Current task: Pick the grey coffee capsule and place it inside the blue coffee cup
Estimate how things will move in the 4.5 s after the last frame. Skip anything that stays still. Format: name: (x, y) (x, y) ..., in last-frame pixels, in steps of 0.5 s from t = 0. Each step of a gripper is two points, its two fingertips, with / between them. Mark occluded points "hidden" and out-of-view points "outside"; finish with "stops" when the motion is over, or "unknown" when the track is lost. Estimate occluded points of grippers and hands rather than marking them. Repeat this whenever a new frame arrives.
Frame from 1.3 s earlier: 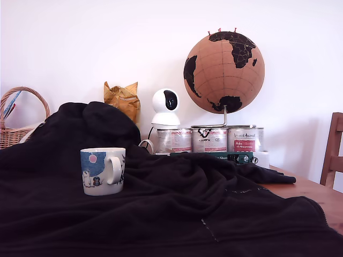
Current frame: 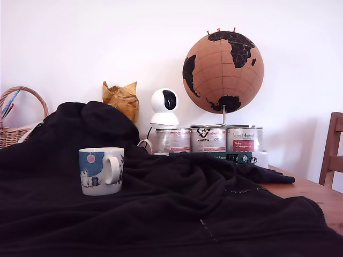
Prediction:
grey coffee capsule: hidden hidden hidden (2, 156) (19, 125) (43, 101) (83, 104) hidden hidden hidden
gripper: outside outside outside outside outside/(3, 161) (53, 86)/(65, 83) (92, 103)/(102, 100) (93, 116)/(107, 113) (88, 112)/(103, 108) (51, 94)/(53, 94)

